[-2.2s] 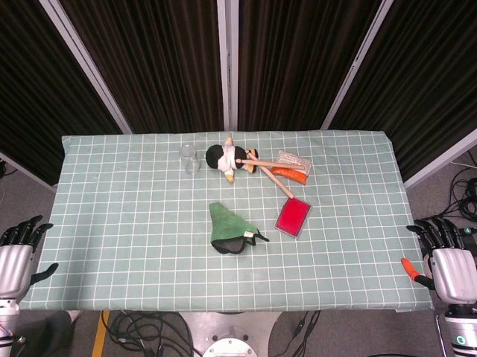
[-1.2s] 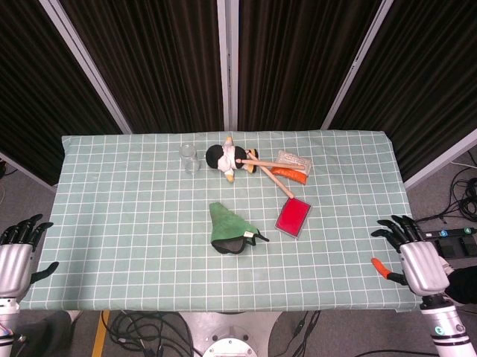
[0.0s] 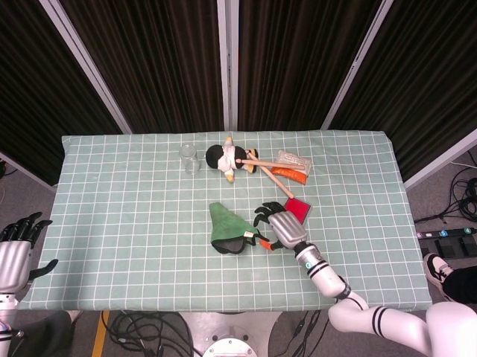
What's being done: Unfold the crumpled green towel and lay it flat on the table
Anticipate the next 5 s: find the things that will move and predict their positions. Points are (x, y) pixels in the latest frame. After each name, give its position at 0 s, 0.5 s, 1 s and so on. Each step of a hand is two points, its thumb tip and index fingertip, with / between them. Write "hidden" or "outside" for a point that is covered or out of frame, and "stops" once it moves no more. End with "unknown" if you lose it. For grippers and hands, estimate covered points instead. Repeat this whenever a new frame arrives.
green towel: (231, 231) (231, 230) (230, 228) (231, 225) (234, 220) (231, 215) (226, 210) (222, 206) (220, 204) (219, 207) (216, 209)
left robot hand: (57, 260)/(52, 222) (57, 260)/(51, 222) (62, 257)/(56, 218) (80, 246)/(75, 208) (116, 232)/(114, 195) (152, 227)/(152, 195) (180, 223)/(177, 199) (197, 227)/(193, 207) (199, 232)/(195, 213) (193, 233)/(192, 220) (180, 227)/(183, 218)
right robot hand: (260, 242)/(254, 226) (253, 235)/(249, 224) (250, 225)/(248, 220) (243, 212)/(239, 208) (227, 195)/(224, 191) (214, 187)/(210, 183) (209, 182)/(206, 177) (204, 177)/(201, 171) (202, 177)/(200, 173) (206, 179)/(203, 175) (219, 184)/(217, 179)

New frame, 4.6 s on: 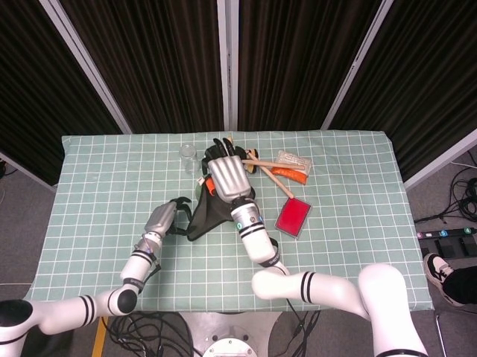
green towel: (218, 208) (216, 210) (208, 195) (203, 184) (207, 203) (212, 223) (217, 232) (221, 248) stops
left robot hand: (192, 233)/(191, 221) (177, 226)/(181, 217) (161, 192)/(164, 185) (157, 188)/(157, 182) (167, 221)/(165, 216) (176, 252)/(174, 248) (181, 266)/(179, 263) (182, 277)/(195, 249) (165, 247)/(171, 219) (164, 243)/(171, 214) (166, 237)/(171, 208)
right robot hand: (206, 179)/(204, 176) (222, 185)/(220, 180) (230, 171)/(228, 165) (233, 172)/(232, 165) (244, 204)/(241, 197) (253, 234)/(250, 229) (258, 251)/(254, 246) (256, 275)/(249, 247) (267, 243)/(262, 204) (270, 239)/(265, 199) (274, 235)/(269, 195)

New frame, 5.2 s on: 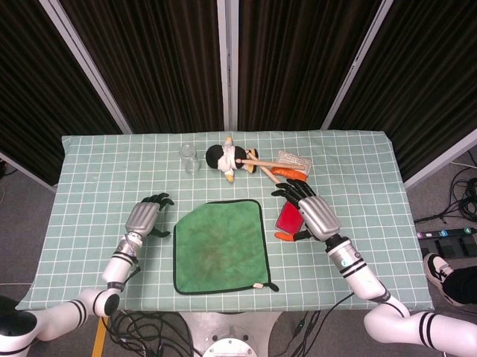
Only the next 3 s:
left robot hand: (170, 233)/(174, 204) (177, 231)/(180, 202) (183, 225)/(186, 196) (185, 216)/(189, 201) (183, 208)/(185, 196) (159, 203)/(160, 181) (137, 199)/(136, 176)
right robot hand: (275, 234)/(271, 194) (276, 234)/(273, 193) (277, 231)/(275, 191) (278, 230)/(277, 190) (278, 230)/(277, 190) (288, 230)/(287, 190) (305, 229)/(303, 190)

